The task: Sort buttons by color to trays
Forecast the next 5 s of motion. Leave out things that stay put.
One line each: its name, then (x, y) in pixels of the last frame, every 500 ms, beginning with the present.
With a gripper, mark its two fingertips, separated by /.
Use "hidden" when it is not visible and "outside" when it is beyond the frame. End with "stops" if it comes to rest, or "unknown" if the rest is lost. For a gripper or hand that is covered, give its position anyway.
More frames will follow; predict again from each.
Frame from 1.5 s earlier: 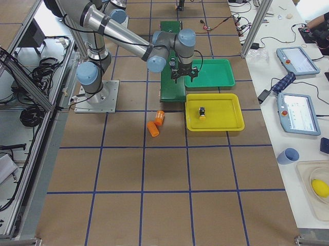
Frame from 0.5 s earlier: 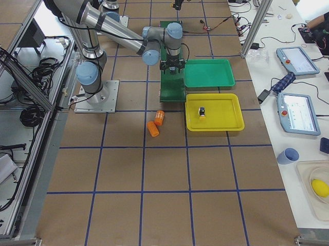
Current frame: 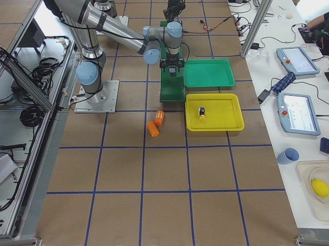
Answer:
green push button: (173, 71) (173, 72) (174, 72) (181, 74) (192, 78) (196, 79) stops
robot's left gripper: (172, 23)/(169, 23) (173, 27)/(170, 27) (174, 31)/(169, 31) (182, 23)/(170, 24) (186, 5)/(175, 8) outside/(171, 0) outside/(170, 2) outside outside stops
robot's right gripper: (165, 72)/(178, 72) (165, 73)/(178, 73) (168, 75)/(176, 75) (179, 73)/(185, 72) (195, 75)/(201, 75) (191, 76)/(204, 76) (186, 70)/(200, 69) (172, 74)/(185, 73) (167, 76)/(180, 75) stops

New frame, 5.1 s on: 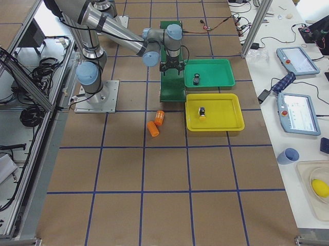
green push button: hidden hidden (173, 67) (173, 67) (173, 68) (173, 68) (187, 66) (188, 71) (189, 75) stops
robot's right gripper: (165, 75)/(178, 75) (165, 73)/(178, 72) (165, 70)/(178, 70) (165, 71)/(178, 70) (166, 71)/(177, 71) (171, 72)/(175, 71) (184, 69)/(189, 68) (194, 71)/(199, 71) (190, 71)/(200, 70) (175, 67)/(188, 67) (164, 70)/(177, 69)

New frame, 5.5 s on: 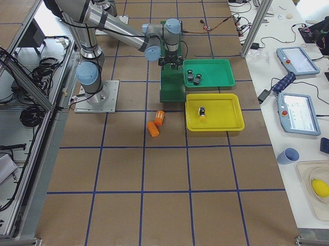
yellow push button: (173, 65) (173, 66) (173, 67) (172, 68) (181, 73) (194, 78) (200, 89) (205, 102) stops
robot's right gripper: (163, 70)/(177, 70) (164, 69)/(177, 69) (165, 70)/(178, 70) (167, 72)/(176, 72) (174, 73)/(179, 73) (191, 80)/(196, 80) (201, 96)/(207, 97) (200, 99)/(211, 101) (190, 68)/(203, 75) (177, 37)/(185, 47) (175, 30)/(177, 40)

